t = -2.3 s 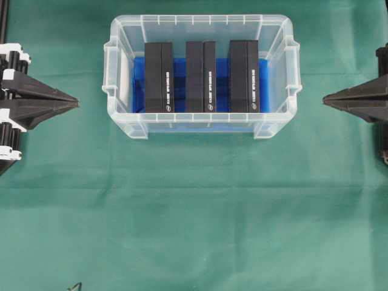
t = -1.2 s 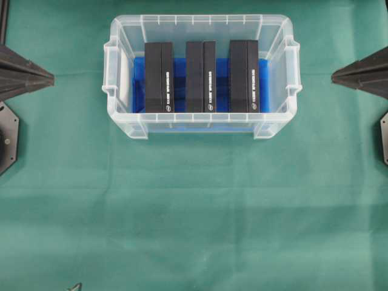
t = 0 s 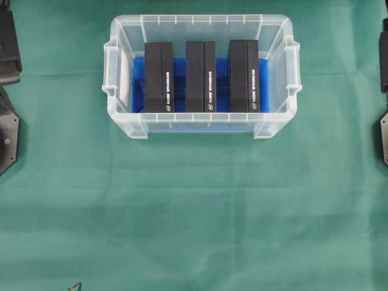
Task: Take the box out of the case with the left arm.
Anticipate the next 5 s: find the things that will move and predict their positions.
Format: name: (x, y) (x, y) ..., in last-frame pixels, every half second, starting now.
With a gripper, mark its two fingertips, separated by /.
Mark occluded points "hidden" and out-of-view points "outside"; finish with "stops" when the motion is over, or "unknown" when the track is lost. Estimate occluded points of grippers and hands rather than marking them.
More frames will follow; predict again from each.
robot's left gripper: (8, 107)/(8, 112) (3, 107)/(7, 108) (7, 103)/(12, 104) (10, 59)/(15, 59) (14, 43)/(19, 43) outside/(43, 49) outside/(43, 49) outside/(44, 49) (31, 54)/(81, 59) (100, 63)/(150, 66) (148, 58)/(198, 60)

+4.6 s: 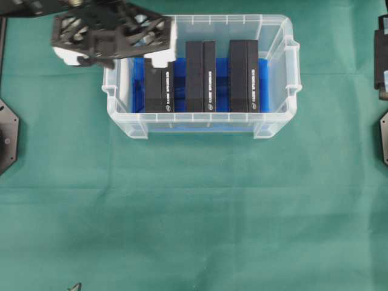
robot's left gripper: (111, 61)/(161, 64) (156, 57)/(205, 61) (180, 51)/(228, 55) (180, 51)/(228, 56) (181, 51)/(228, 56) (182, 51)/(229, 56) (181, 51)/(229, 55) (183, 53)/(230, 58) (182, 65)/(225, 70) (183, 71)/(225, 75) (182, 73)/(223, 77)

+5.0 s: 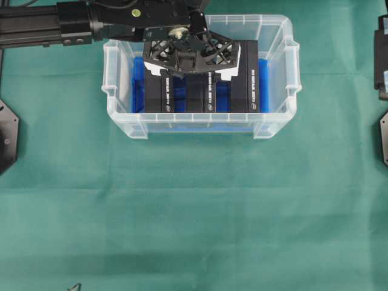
black cardboard box: (201, 79) (201, 79) (199, 79) (199, 79) (198, 78) (204, 63) (202, 50) (201, 48) (200, 49) (199, 50) (202, 78)
robot's left gripper: (182, 73)/(223, 77) (184, 78)/(224, 81) (187, 79)/(220, 82) (189, 80)/(218, 81) (186, 75)/(217, 76) (192, 51)/(229, 52) (183, 27)/(225, 26) (183, 28)/(225, 28) (183, 29)/(225, 28) (182, 31)/(224, 30) (185, 58)/(227, 58)

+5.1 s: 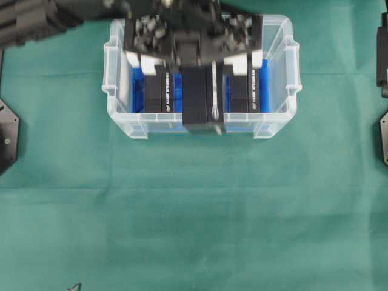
black cardboard box: (203, 85) (199, 163) (193, 184) (189, 198) (190, 201) stops
robot's left gripper: (185, 73)/(228, 73) (179, 148)/(223, 150) (169, 196)/(213, 198) (172, 189)/(212, 190) (180, 196)/(213, 197) (176, 202)/(207, 204) (170, 204)/(211, 206) (171, 204)/(213, 206) (171, 199)/(219, 205) (166, 183)/(218, 190) (98, 177)/(151, 185)

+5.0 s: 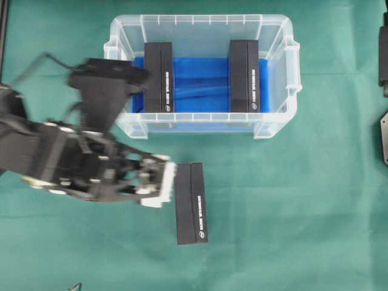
robot's left gripper: (99, 177)/(151, 185) (18, 167)/(68, 173) (4, 152)/(52, 158) (16, 98)/(64, 102) (13, 62)/(61, 62) (18, 60)/(66, 60) (49, 58)/(98, 60) (109, 52)/(157, 54) (140, 53)/(187, 57) stops

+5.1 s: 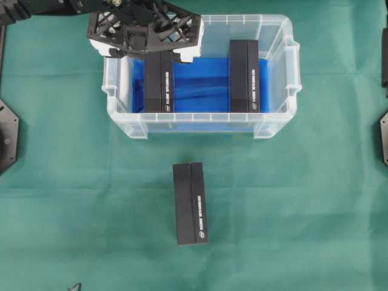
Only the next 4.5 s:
black cardboard box: (159, 80) (159, 80) (159, 80) (159, 80) (159, 80) (159, 80) (159, 80) (160, 79) (161, 75) (159, 66)
robot's left gripper: (139, 53)/(186, 58) (138, 54)/(185, 58) (135, 63)/(181, 68) (138, 71)/(181, 75) (142, 77)/(184, 81) (143, 82)/(183, 85) (147, 83)/(178, 86) (146, 84)/(177, 87) (149, 78)/(182, 82) (139, 47)/(178, 50)

